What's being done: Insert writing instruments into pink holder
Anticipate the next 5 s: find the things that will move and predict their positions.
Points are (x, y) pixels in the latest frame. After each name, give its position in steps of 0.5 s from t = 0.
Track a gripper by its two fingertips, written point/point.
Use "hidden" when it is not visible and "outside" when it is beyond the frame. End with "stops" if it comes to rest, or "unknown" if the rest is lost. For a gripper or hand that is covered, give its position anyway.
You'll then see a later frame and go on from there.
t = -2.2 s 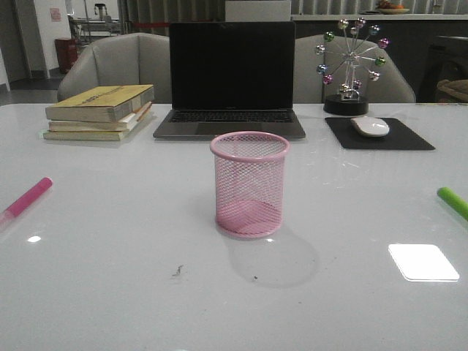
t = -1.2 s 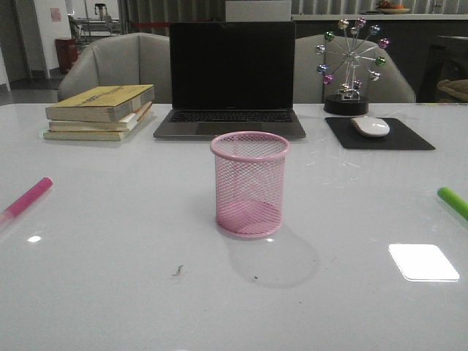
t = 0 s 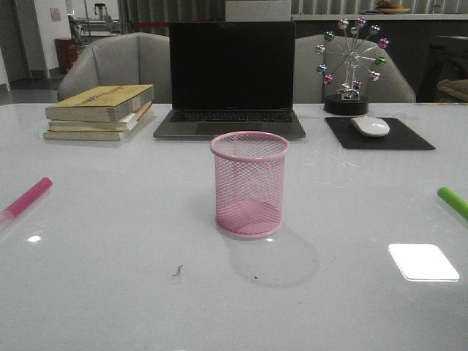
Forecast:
green marker pen: (465, 211) (465, 211) (465, 211) (465, 211) (465, 211) (464, 189) (445, 126) (332, 28) (263, 78) (245, 159) (244, 172)
robot's right gripper: outside outside outside (465, 198)/outside (447, 205)/outside (454, 205)/outside (424, 96)/(448, 96) outside (240, 39)/(262, 38) (228, 100)/(262, 94) (350, 33)/(392, 30)

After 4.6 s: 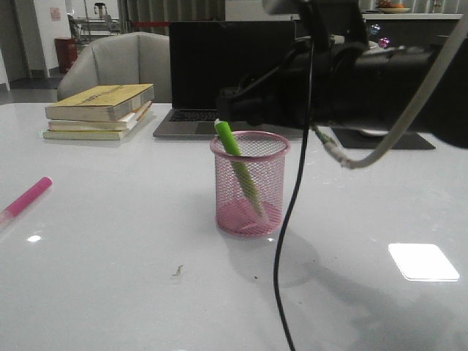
pink marker pen: (22, 203) (22, 203) (22, 203) (22, 203) (22, 203) (22, 203) (18, 204) (32, 182) (87, 106) (147, 76) (214, 122)
robot's left gripper: outside outside outside outside outside/(22, 170) (20, 179)/(55, 180) (27, 190)/(51, 190) (30, 180)/(44, 181) (55, 59)/(71, 61) outside (266, 55)/(283, 55)
robot's right gripper: (231, 86)/(265, 81) (381, 24)/(424, 20) outside stops

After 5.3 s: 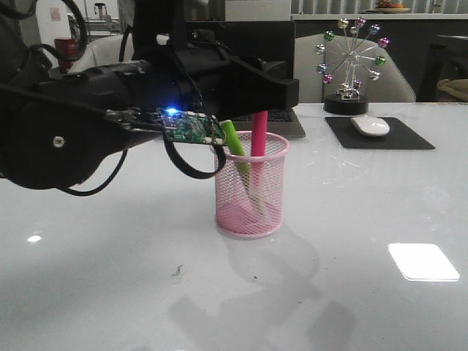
pink marker pen: (257, 152) (261, 165) (263, 170) stops
robot's left gripper: (261, 75)/(290, 76) (239, 45)/(276, 48) outside outside outside outside outside outside outside stops

